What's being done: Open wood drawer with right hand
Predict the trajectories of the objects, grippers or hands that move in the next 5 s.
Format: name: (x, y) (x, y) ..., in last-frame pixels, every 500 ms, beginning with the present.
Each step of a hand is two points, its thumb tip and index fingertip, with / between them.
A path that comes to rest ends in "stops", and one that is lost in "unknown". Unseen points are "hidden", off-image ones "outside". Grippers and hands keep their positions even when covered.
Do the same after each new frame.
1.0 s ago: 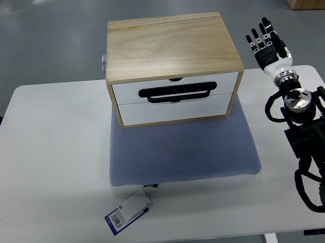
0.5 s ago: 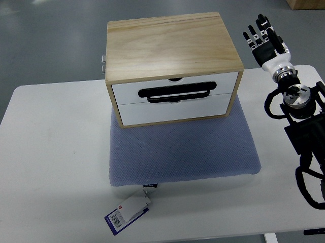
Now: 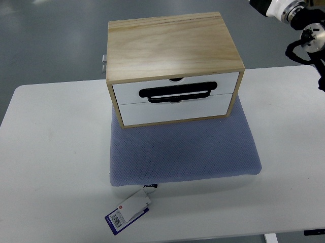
white-front wooden drawer with black handle: (176, 89) (176, 89) (176, 89) (176, 89) (176, 89) (176, 89) (176, 89) (176, 90) (176, 92) (177, 95) (178, 99)
black and white robot hand: outside (171, 28)/(145, 0) (168, 82)/(136, 52) (167, 122)/(133, 92) (181, 118)/(150, 93) (187, 119)/(162, 90) (189, 123)/(165, 93) (189, 126)/(165, 96) (189, 130)/(164, 101) (190, 135)/(163, 108) (192, 142)/(163, 117)

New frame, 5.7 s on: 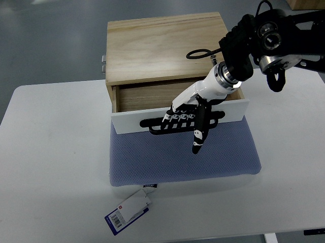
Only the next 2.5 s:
black and white robot hand: (195, 152)/(162, 129) (199, 157)/(163, 133) (191, 121)/(152, 95) outside outside (288, 19)/(280, 2)

